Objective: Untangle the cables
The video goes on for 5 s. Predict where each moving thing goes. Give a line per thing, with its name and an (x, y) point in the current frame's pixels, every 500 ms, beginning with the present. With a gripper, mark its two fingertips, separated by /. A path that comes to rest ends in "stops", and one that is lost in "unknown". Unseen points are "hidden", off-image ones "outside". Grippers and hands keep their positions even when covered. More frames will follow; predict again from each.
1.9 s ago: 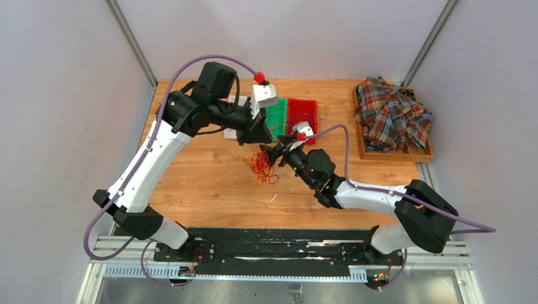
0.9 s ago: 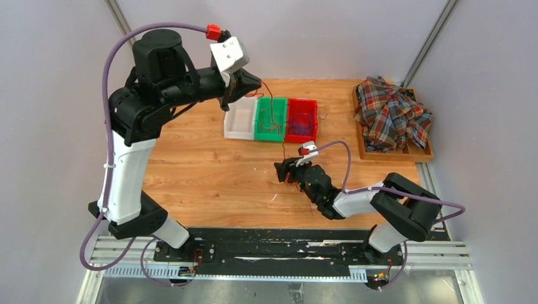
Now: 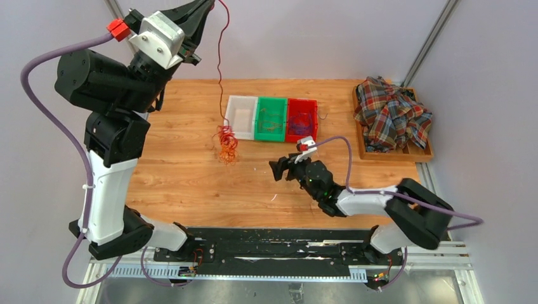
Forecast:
red cable: (222, 104) (249, 120) (261, 107) (247, 105) (237, 104) (227, 103) (218, 107) (218, 108) (230, 169) (231, 176) (232, 178)
orange cable: (226, 148) (254, 166) (276, 151) (255, 160) (255, 172) (261, 186) (261, 182) (264, 184) stops
red cable: (227, 143) (255, 166) (277, 151) (256, 160) (256, 173) (263, 188) (262, 185) (267, 187) stops
robot's left gripper: outside (232, 21)/(232, 21) (233, 23)/(233, 23) (234, 12)/(234, 12) outside outside outside outside (217, 135)/(217, 135) (224, 168)/(226, 182) (238, 181)/(237, 194)
robot's right gripper: (269, 161)/(288, 154) (241, 129)/(258, 110) (243, 125)/(249, 119) (236, 137)/(240, 133) (246, 165)/(251, 162) (251, 173)/(262, 167) (250, 176)/(264, 169) (258, 172)/(273, 164) (260, 167)/(267, 162) (267, 171)/(278, 164) (278, 166)/(291, 160)

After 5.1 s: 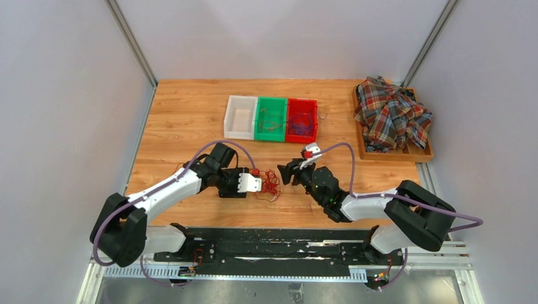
red cable: (232, 178) (232, 178) (232, 178) (229, 174) (229, 170) (235, 158) (234, 123) (230, 82) (249, 80) (245, 97) (241, 91)
orange cable: (266, 182) (266, 182) (266, 182) (260, 182) (255, 181) (250, 175) (255, 179) (263, 182) (270, 183) stops
red cable: (269, 184) (269, 184) (269, 184) (264, 186) (258, 184) (254, 176) (264, 181) (272, 184) (281, 185) stops
robot's left gripper: (239, 181)/(237, 195) (235, 182)/(234, 191) (233, 187)/(233, 187) (240, 161)/(240, 162) (237, 151)/(237, 151) (235, 139)/(235, 139) (220, 95)/(220, 95) (220, 45)/(220, 45) (237, 41)/(237, 41) (238, 50)/(238, 50) (230, 46)/(230, 46)
robot's right gripper: (278, 165)/(292, 159) (281, 165)/(294, 159) (283, 164)/(296, 158) (274, 165)/(290, 153) (244, 164)/(255, 146) (235, 169)/(241, 159) (254, 175)/(259, 171) (264, 176)/(270, 173) (276, 175)/(282, 173) stops

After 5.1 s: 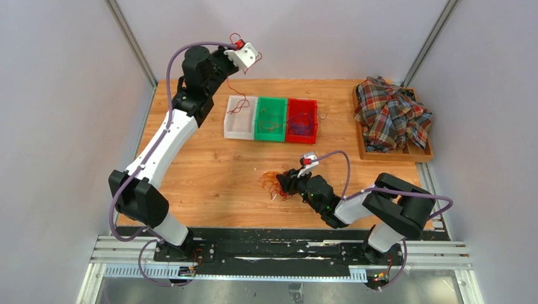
red cable: (240, 91) (241, 103) (241, 114) stops
robot's left gripper: (230, 47)/(230, 47) (237, 68)/(237, 68) (232, 86)/(232, 86) (227, 107)/(227, 107) (241, 102)/(241, 102) (248, 103)/(248, 103) (246, 108)/(246, 108) (244, 113)/(246, 115) (239, 91)/(250, 104) (241, 112)/(246, 123) (241, 123)/(243, 126)

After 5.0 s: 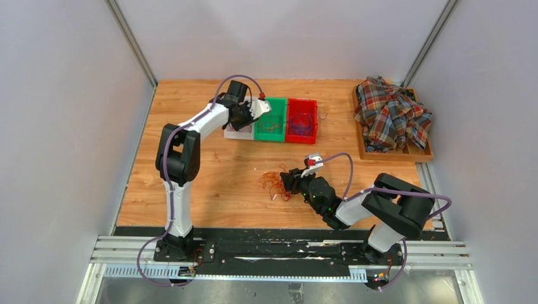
orange cable: (272, 183) (272, 183) (274, 183) (277, 182) (278, 182) (275, 182) (273, 170) (273, 163) stops
robot's left gripper: (241, 122)/(243, 127) (240, 119)/(245, 129) (238, 101)/(247, 121) (257, 172)/(261, 188) (264, 175)/(269, 184) (261, 177)/(261, 177) (262, 162)/(262, 162) (263, 151)/(263, 151) (262, 155)/(262, 155) (262, 159)/(262, 159) (264, 159)/(264, 159)
robot's right gripper: (281, 172)/(288, 170) (281, 172)/(290, 169) (283, 170)/(297, 167) (290, 165)/(303, 162) (293, 168)/(305, 166) (293, 169)/(305, 167) (293, 169)/(305, 167) (274, 161)/(294, 151) (265, 156)/(284, 141) (263, 150)/(281, 138) (262, 151)/(278, 141)

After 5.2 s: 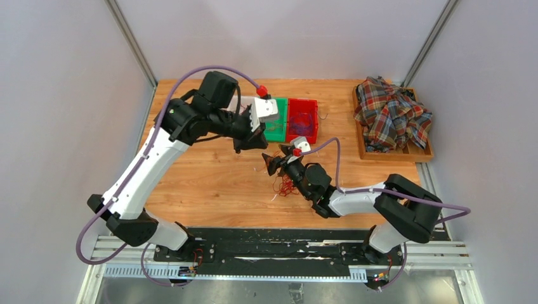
orange cable: (276, 160) (277, 145) (269, 122) (260, 100) (244, 90) (227, 102) (214, 106) (204, 83) (194, 78) (211, 106) (257, 85)
red cable: (287, 186) (285, 188) (286, 179) (286, 169) (275, 161) (247, 173) (230, 181) (234, 181) (240, 181) stops
robot's left gripper: (267, 147)/(267, 147) (266, 110)/(266, 110) (253, 51)/(253, 51) outside outside outside outside outside outside outside (238, 14)/(238, 14)
robot's right gripper: (263, 153)/(278, 145) (270, 163)/(279, 160) (269, 169)/(281, 165) (268, 171)/(282, 166) (267, 172)/(282, 166) (244, 155)/(261, 140) (222, 161)/(234, 144) (220, 157)/(226, 151) (243, 171)/(251, 168) (245, 159)/(258, 153) (250, 142)/(265, 136)

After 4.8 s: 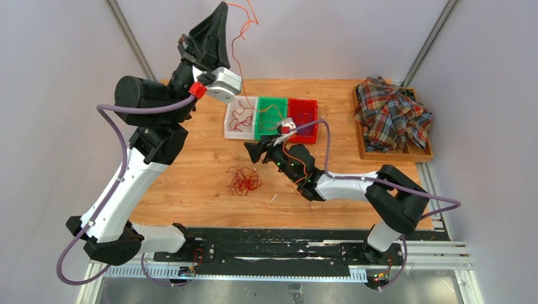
orange cable: (255, 88) (263, 78) (269, 82) (274, 76) (271, 68) (272, 66) (268, 64) (260, 81) (276, 69) (277, 73) (266, 62)
robot's left gripper: (227, 4)/(227, 4) (253, 11)/(253, 11) (252, 11)/(252, 11) (266, 21)/(266, 21) outside outside outside outside outside outside outside
robot's right gripper: (245, 143)/(260, 136) (273, 146)/(288, 143) (297, 147)/(312, 147) (306, 157)/(322, 156) stops

